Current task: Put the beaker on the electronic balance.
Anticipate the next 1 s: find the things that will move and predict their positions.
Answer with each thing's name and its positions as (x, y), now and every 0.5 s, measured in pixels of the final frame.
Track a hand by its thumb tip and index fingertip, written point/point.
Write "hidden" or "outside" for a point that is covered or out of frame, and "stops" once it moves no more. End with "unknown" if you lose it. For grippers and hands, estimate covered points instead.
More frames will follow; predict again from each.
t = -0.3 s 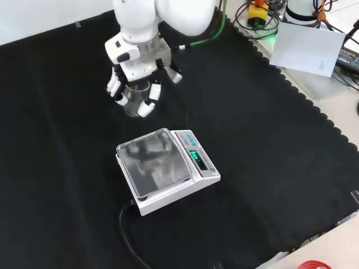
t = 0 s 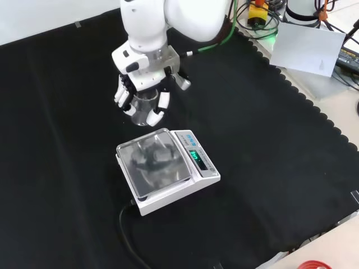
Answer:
clear glass beaker: (144, 108) (155, 129) (153, 156)
white robot hand: (150, 122)/(132, 113) (163, 143)/(145, 135) (163, 168)/(144, 161)

